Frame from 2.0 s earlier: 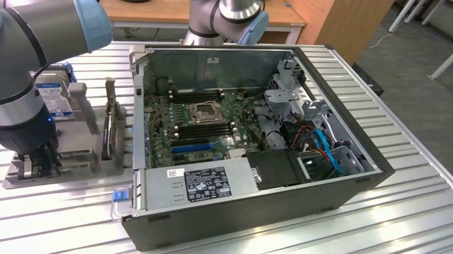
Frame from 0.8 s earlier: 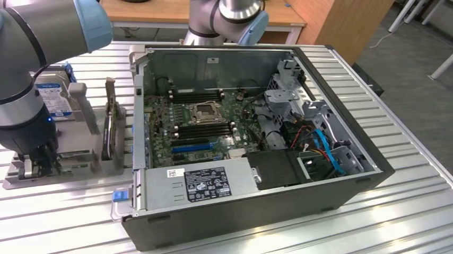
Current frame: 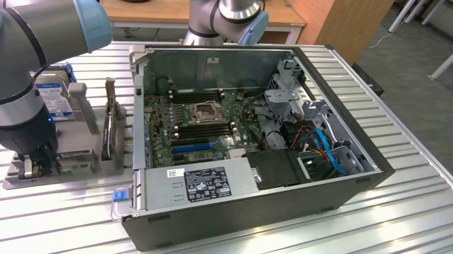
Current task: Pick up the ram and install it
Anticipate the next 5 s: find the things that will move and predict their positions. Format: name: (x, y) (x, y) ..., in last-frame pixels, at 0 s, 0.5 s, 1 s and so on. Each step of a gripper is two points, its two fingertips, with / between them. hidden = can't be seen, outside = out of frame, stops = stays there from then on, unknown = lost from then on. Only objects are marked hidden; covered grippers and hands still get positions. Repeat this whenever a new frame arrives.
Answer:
green RAM stick: (49, 171) (45, 166) (41, 162) (38, 157) (31, 148) (26, 140) (21, 132) (16, 121) (12, 111) (8, 100) (12, 96)
gripper: (45, 174)/(45, 176) (43, 171)/(42, 173) (38, 165)/(37, 167) (32, 158)/(32, 160) (26, 151)/(26, 152) (20, 142)/(20, 144) (13, 134)/(12, 135) (6, 123)/(5, 125) outside (1, 99)/outside (6, 89)/(6, 91)

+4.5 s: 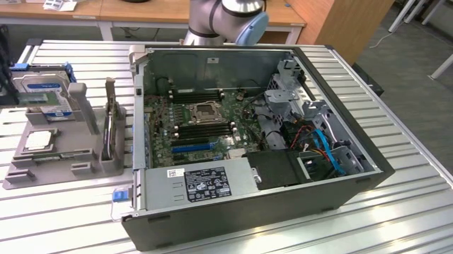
green RAM stick: (8, 100) (12, 96) (16, 91) (24, 88) (41, 89) (56, 90) (71, 90) (86, 91) (101, 91) (118, 91) (136, 91)
gripper: (1, 99)/outside (6, 89)/(6, 91) (9, 88)/(8, 89) (23, 88)/(22, 90) (40, 88)/(39, 90) (53, 89)/(53, 91) (69, 90)/(69, 91) (84, 90)/(84, 92) (99, 90)/(98, 92) (113, 90)/(113, 92) (128, 90)/(128, 92)

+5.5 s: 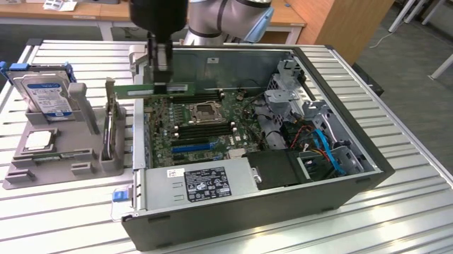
green RAM stick: (154, 90) (168, 90) (181, 90) (192, 90) (203, 90) (211, 90) (212, 91) (214, 92) stops
gripper: (151, 89)/(151, 91) (167, 89)/(167, 90) (181, 89)/(181, 90) (193, 88)/(193, 90) (205, 88)/(205, 89) (215, 87)/(216, 89) (217, 88)/(217, 90) (216, 92)/(216, 93) stops

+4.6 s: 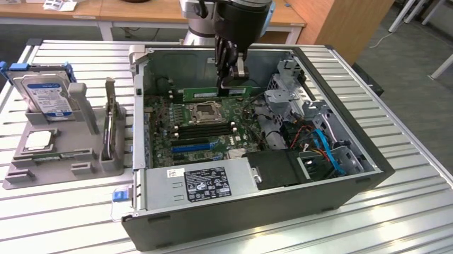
green RAM stick: (217, 94) (216, 94) (216, 93) (216, 93) (215, 95) (214, 98) (213, 100) (211, 101) (209, 102) (207, 103) (206, 106)
gripper: (215, 92)/(216, 93) (215, 92)/(216, 93) (215, 92)/(216, 93) (215, 91)/(215, 92) (214, 94)/(215, 95) (214, 98)/(214, 99) (212, 98)/(213, 99) (210, 96)/(210, 97) (208, 97)/(208, 98) (207, 102)/(207, 103) (206, 106)/(206, 108)

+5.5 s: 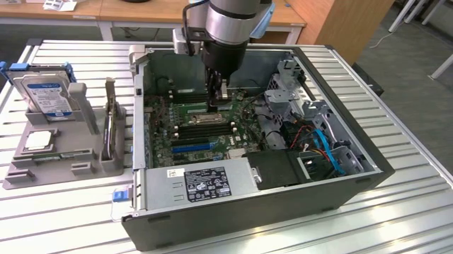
green RAM stick: (205, 109) (205, 111) (205, 112) (205, 113) (205, 115) (205, 117) (205, 118) (203, 119) stops
gripper: (205, 109)/(206, 110) (205, 111)/(205, 113) (205, 113)/(205, 114) (205, 115)/(205, 117) (206, 116)/(207, 117) (206, 117)/(207, 118) (203, 118)/(203, 119) stops

